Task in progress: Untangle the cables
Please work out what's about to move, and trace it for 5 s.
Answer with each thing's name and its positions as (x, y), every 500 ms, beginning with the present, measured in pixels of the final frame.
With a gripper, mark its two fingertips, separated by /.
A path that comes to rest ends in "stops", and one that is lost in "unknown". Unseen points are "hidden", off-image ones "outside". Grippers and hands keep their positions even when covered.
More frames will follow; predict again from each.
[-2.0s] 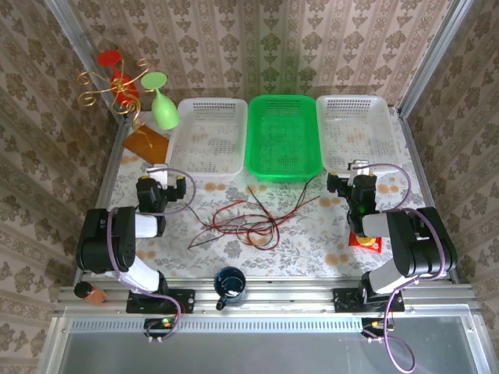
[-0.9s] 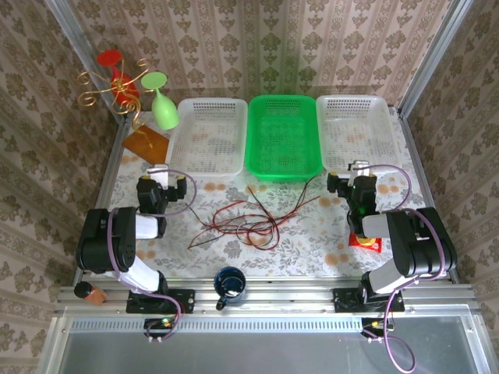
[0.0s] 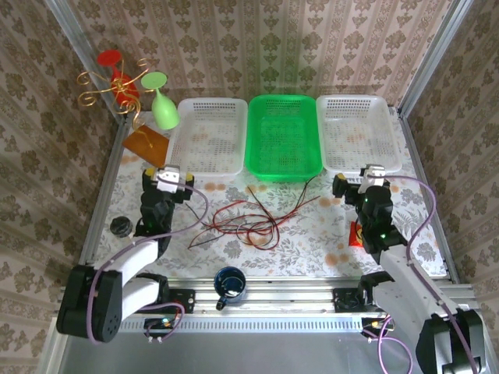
thin red cable: (260, 226) (260, 226) (260, 226) (260, 226) (260, 225) (260, 224) (260, 224) (259, 222) (259, 217) stops
robot's left gripper: (156, 168)/(186, 173) (170, 172)/(199, 177) (201, 193)/(227, 193) (211, 196)/(235, 196) (216, 198)/(239, 199) (217, 200)/(240, 200) (223, 197)/(246, 198) (224, 198)/(247, 198) (249, 201)/(265, 204) (268, 216)/(274, 217) (270, 216)/(274, 216)
robot's right gripper: (342, 174)/(372, 177) (301, 208)/(318, 212) (279, 227)/(288, 229) (275, 227)/(280, 229) (276, 230)/(279, 231) (275, 225)/(277, 226) (276, 230)/(278, 230) (276, 230)/(277, 230) (276, 219)/(277, 219) (276, 213)/(276, 213) (275, 212)/(275, 212)

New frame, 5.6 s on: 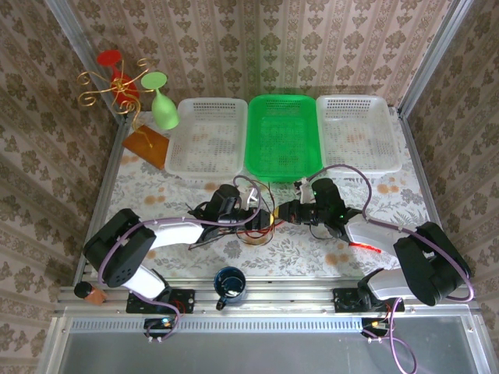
thin red cable: (258, 213) (258, 213) (254, 212) (242, 210) (236, 208) (236, 208) (237, 208) (239, 208) (246, 210) (247, 209) (239, 202)
robot's left gripper: (269, 219)/(273, 219) (271, 219)/(273, 219) (269, 219)/(269, 219) (252, 205)/(252, 205) (242, 199)/(243, 199) (248, 203)/(249, 203) (249, 202)/(249, 202) (250, 203)/(251, 203) (251, 205)/(260, 204) (261, 217)/(270, 216) (268, 217)/(268, 217)
robot's right gripper: (275, 212)/(275, 212) (275, 212)/(275, 212) (276, 212)/(276, 213) (289, 209)/(290, 209) (292, 209)/(293, 210) (287, 208)/(294, 213) (283, 209)/(290, 217) (276, 209)/(277, 209) (273, 209)/(273, 209) stops

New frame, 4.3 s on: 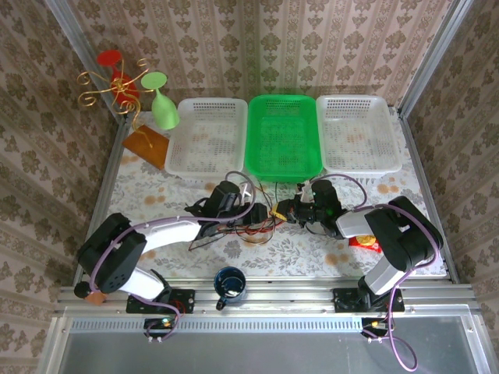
thin red cable: (250, 211) (242, 205) (235, 198) (227, 192) (208, 164) (189, 136) (186, 107) (195, 112) (204, 141) stops
thin black cable: (264, 212) (265, 209) (267, 206) (269, 203) (303, 180) (337, 157) (363, 129) (371, 113) (370, 108) (367, 109) (364, 111)
robot's left gripper: (259, 214)/(268, 213) (264, 218)/(270, 218) (263, 207)/(263, 207) (235, 178)/(235, 178) (211, 156)/(211, 156) (194, 131)/(194, 131) (197, 97)/(198, 97) (210, 96)/(210, 96) (213, 136)/(213, 136) (219, 117)/(219, 117) (226, 114)/(226, 114)
robot's right gripper: (273, 210)/(273, 210) (272, 210)/(272, 210) (273, 205)/(273, 205) (282, 199)/(282, 199) (309, 178)/(309, 178) (343, 155)/(343, 155) (373, 112)/(373, 112) (371, 110)/(372, 110) (372, 99)/(372, 99) (371, 99)/(372, 99) (367, 105)/(367, 105)

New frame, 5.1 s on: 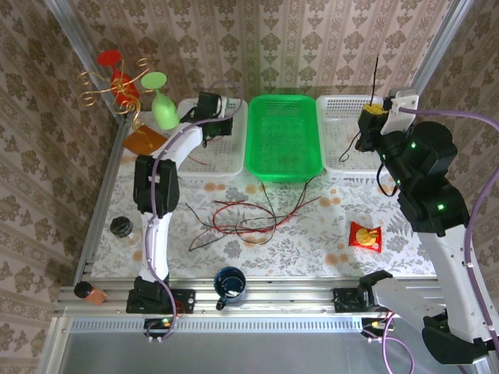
thin black cable: (363, 111) (359, 115) (357, 111) (366, 97) (364, 110) (354, 135) (352, 144) (352, 150) stops
robot's left gripper: (228, 126)/(228, 126) (224, 145)/(237, 145) (216, 114)/(235, 117) (225, 120)/(246, 126) (229, 155)/(250, 160) (221, 170)/(242, 172) (210, 153)/(232, 153) (201, 154)/(222, 153) (211, 156)/(229, 154) (209, 140)/(228, 139) (224, 150)/(245, 154)
robot's right gripper: (367, 106)/(367, 106) (364, 109)/(364, 109) (361, 107)/(362, 107) (377, 81)/(378, 81) (365, 96)/(366, 96) (345, 141)/(345, 141) (335, 128)/(360, 131) (336, 109)/(364, 116) (332, 116)/(358, 123) (326, 125)/(352, 132) (302, 167)/(322, 171)

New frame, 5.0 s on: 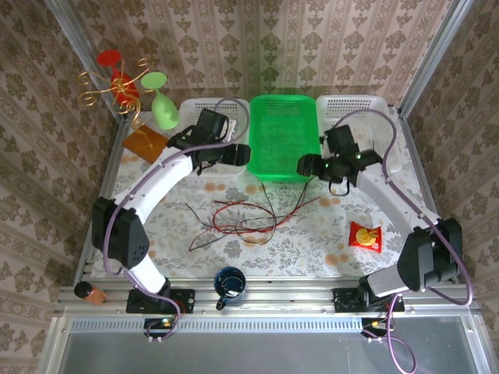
robot's left gripper: (224, 151)/(245, 155) (225, 183)/(245, 185) (231, 184)/(250, 185) (232, 184)/(251, 185) (233, 185)/(253, 186) (235, 187)/(255, 188) (236, 187)/(256, 188) (236, 188)/(256, 190) (236, 188)/(256, 190) (238, 189)/(257, 190) (244, 188)/(262, 188)
robot's right gripper: (301, 168)/(321, 173) (291, 208)/(299, 210) (277, 219)/(281, 219) (274, 218)/(275, 219) (274, 220)/(275, 221) (272, 220)/(277, 221) (273, 218)/(277, 219) (275, 221)/(277, 222) stops

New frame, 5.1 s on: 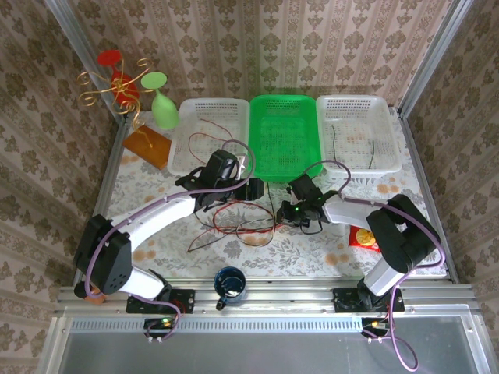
thin black cable: (258, 219) (257, 219) (257, 219) (257, 219) (255, 212) (255, 205) (259, 191) (262, 178) (261, 169) (254, 167) (253, 168)
thin white cable: (258, 224) (258, 224) (258, 224) (257, 224) (256, 218) (255, 212) (258, 204) (260, 196) (260, 191) (256, 190) (256, 191)
robot's left gripper: (244, 188)/(262, 189) (244, 188)/(262, 188) (244, 188)/(262, 189) (244, 188)/(262, 189) (244, 181)/(260, 180) (242, 192)/(254, 192) (251, 189)/(260, 191) (262, 182)/(266, 182) (263, 168)/(263, 166) (263, 165)/(264, 163) (264, 160)/(264, 157)
robot's right gripper: (278, 220)/(279, 221) (275, 221)/(278, 222) (273, 221)/(276, 222) (273, 220)/(273, 221) (271, 208)/(272, 208) (267, 194)/(267, 195) (267, 182)/(267, 182) (267, 175)/(267, 175) (273, 167)/(273, 167) (264, 162)/(264, 162) (262, 160)/(262, 160)

